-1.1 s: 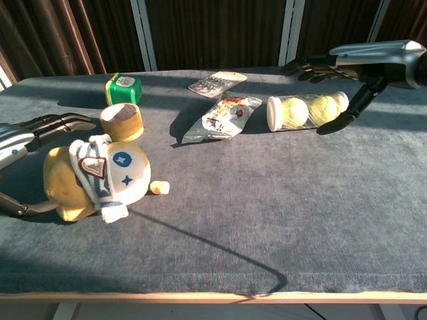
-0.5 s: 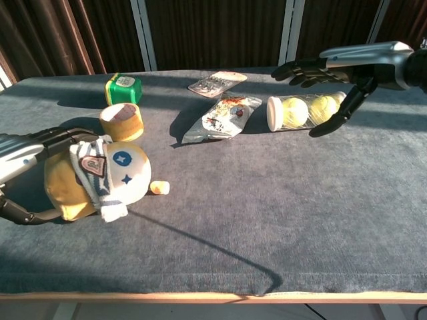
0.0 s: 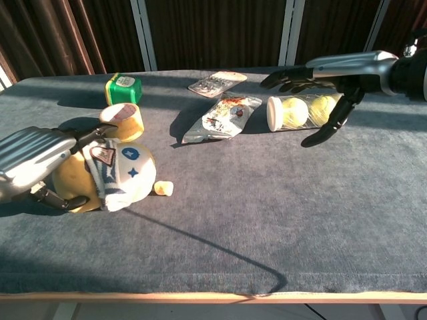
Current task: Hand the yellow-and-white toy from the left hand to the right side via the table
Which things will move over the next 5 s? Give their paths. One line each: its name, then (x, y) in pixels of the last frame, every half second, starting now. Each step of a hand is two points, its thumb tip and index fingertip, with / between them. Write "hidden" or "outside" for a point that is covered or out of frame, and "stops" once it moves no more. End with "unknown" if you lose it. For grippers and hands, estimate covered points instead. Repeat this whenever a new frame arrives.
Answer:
yellow-and-white plush toy: (105, 175) (81, 167) (45, 160) (39, 164) (109, 166) (160, 171) (173, 179) (174, 181) (174, 181) (175, 179) (200, 159)
left robot hand: (89, 199)/(117, 127) (70, 185)/(90, 134) (30, 178)/(49, 129) (24, 182)/(42, 132) (97, 184)/(114, 132) (143, 188)/(162, 123) (147, 195)/(168, 111) (3, 188)/(40, 104) outside outside outside
right robot hand: (301, 145)/(260, 85) (352, 141)/(311, 69) outside outside outside outside outside outside (297, 177)/(250, 107) (198, 198)/(164, 138) (212, 180)/(195, 121)

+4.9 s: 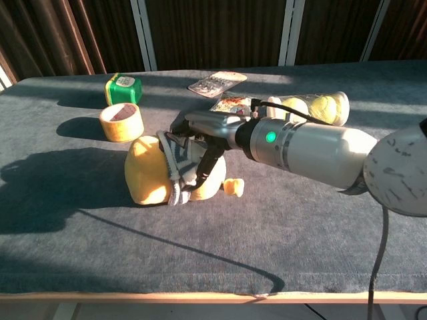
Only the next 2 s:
yellow-and-white plush toy: (176, 169) (295, 117) (386, 133) (410, 146) (418, 167)
right robot hand: (185, 189)/(170, 132) (318, 141)/(294, 77) (411, 157)/(386, 92) outside outside

